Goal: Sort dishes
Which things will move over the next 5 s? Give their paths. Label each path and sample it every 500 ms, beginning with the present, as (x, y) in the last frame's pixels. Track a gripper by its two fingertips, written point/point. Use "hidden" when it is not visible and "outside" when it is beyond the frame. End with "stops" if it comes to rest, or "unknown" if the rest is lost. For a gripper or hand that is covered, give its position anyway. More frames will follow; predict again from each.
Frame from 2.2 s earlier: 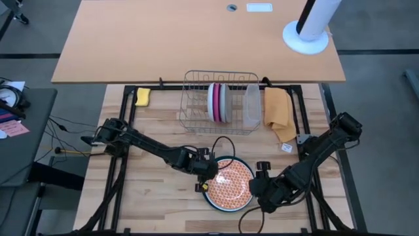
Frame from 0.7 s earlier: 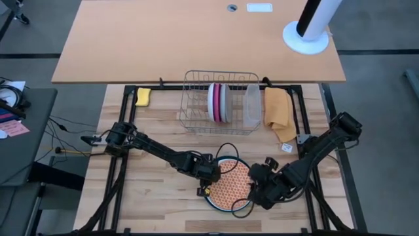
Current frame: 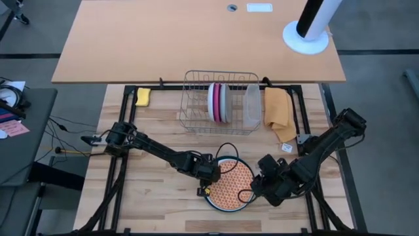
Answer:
orange patterned plate: (230, 185) (230, 185) (230, 185) (228, 185) (227, 184) (227, 181) (233, 166) (245, 126) (248, 112) (252, 125) (251, 136)
left gripper: (213, 172)/(211, 176) (213, 172)/(211, 176) (213, 172)/(211, 176) (212, 172)/(210, 176) (215, 167)/(214, 173) (210, 162)/(209, 168) (203, 154)/(204, 159) (197, 148)/(199, 152) (198, 135)/(200, 139) stops
right gripper: (251, 182)/(251, 187) (247, 184)/(248, 189) (243, 185)/(246, 190) (242, 180)/(244, 183) (241, 177)/(242, 179) (240, 174)/(242, 175) (247, 158)/(248, 160) (264, 122)/(266, 124) (267, 110)/(268, 112) (273, 120)/(273, 123) (271, 129)/(271, 132)

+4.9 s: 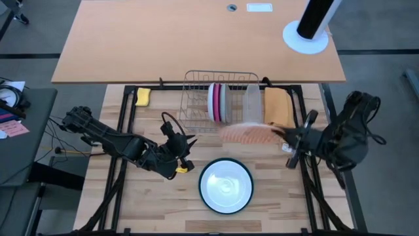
orange patterned plate: (251, 134) (249, 144) (248, 152) (247, 160) (248, 171) (252, 184) (250, 177) (246, 163) (248, 135) (259, 75) (254, 50)
right gripper: (271, 127)/(271, 130) (269, 135)/(269, 138) (267, 141)/(268, 145) (262, 152)/(264, 156) (259, 173)/(258, 175) (267, 190)/(265, 192) (265, 185)/(263, 186) (258, 169)/(257, 171) (264, 139)/(263, 140) (284, 76)/(283, 74) (274, 54)/(273, 52)

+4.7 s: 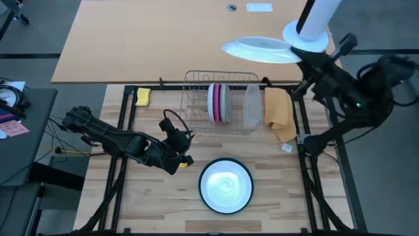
orange patterned plate: (263, 50) (248, 52) (236, 65) (232, 71) (229, 73) (226, 74) (223, 79) (220, 84) (213, 89) (209, 93) (208, 96)
left gripper: (193, 130)/(195, 134) (193, 128)/(195, 132) (189, 125)/(192, 129) (187, 126)/(190, 130) (186, 126)/(189, 129) (185, 125)/(188, 129) (182, 124)/(185, 128) (179, 123)/(183, 127) (167, 110)/(171, 112) (162, 108)/(166, 108) (161, 108)/(166, 108)
right gripper: (292, 51)/(291, 48) (263, 57)/(262, 55) (244, 71)/(243, 70) (234, 78)/(234, 76) (229, 80)/(230, 78) (224, 82)/(226, 81) (220, 85)/(223, 85) (217, 90)/(219, 90) (210, 94)/(212, 94) (206, 97)/(209, 97) (205, 97)/(208, 97)

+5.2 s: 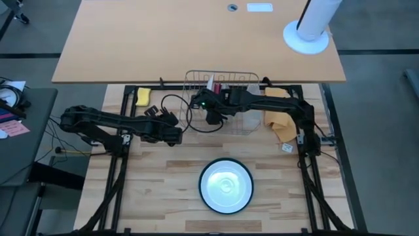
left gripper: (161, 108)/(166, 108) (161, 108)/(166, 108) (161, 108)/(166, 108) (161, 108)/(166, 108) (165, 110)/(169, 109) (166, 111)/(171, 109) (167, 110)/(171, 109) (167, 110)/(172, 109) (167, 110)/(172, 109) (167, 110)/(172, 109) (177, 125)/(182, 127)
right gripper: (205, 98)/(208, 98) (203, 93)/(209, 93) (206, 91)/(212, 89) (208, 88)/(216, 85) (227, 120)/(234, 119) (244, 131)/(251, 131) (251, 131)/(258, 131) (252, 130)/(258, 130) (252, 124)/(257, 124) (253, 121)/(259, 121) (259, 142)/(262, 147)

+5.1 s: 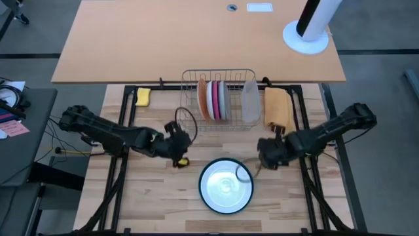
left gripper: (179, 128)/(184, 130) (198, 167)/(200, 171) (200, 174)/(200, 179) (199, 186)/(200, 191) (201, 189)/(201, 195) (204, 186)/(201, 190) (204, 184)/(201, 188) (204, 182)/(201, 185) stops
right gripper: (260, 147)/(263, 153) (257, 172)/(261, 176) (253, 184)/(255, 190) (249, 190)/(253, 193) (250, 190)/(253, 193) (251, 190)/(254, 193) (251, 187)/(253, 192) (251, 184)/(253, 190) (250, 181)/(251, 188) (246, 179)/(247, 185) (241, 177)/(243, 183)

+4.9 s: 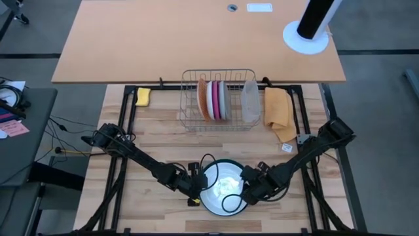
white plate: (224, 189) (222, 191) (223, 194) (225, 190) (226, 183) (226, 177) (226, 172) (227, 165) (227, 165) stops
dark green plate: (224, 187) (223, 190) (223, 193) (226, 189) (228, 181) (227, 174) (227, 171) (228, 167) stops
left gripper: (204, 180)/(200, 184) (204, 180)/(201, 183) (205, 179)/(202, 182) (206, 174)/(204, 178) (206, 169)/(205, 173) (205, 163)/(206, 168) (204, 154)/(205, 159) (198, 148)/(202, 154) (199, 152)/(204, 161) (203, 151)/(208, 161) (208, 153)/(209, 159)
right gripper: (242, 177)/(244, 183) (239, 176)/(241, 181) (236, 176)/(239, 180) (237, 173)/(240, 177) (238, 169)/(240, 173) (236, 166)/(238, 170) (235, 165)/(237, 168) (233, 163)/(235, 166) stops

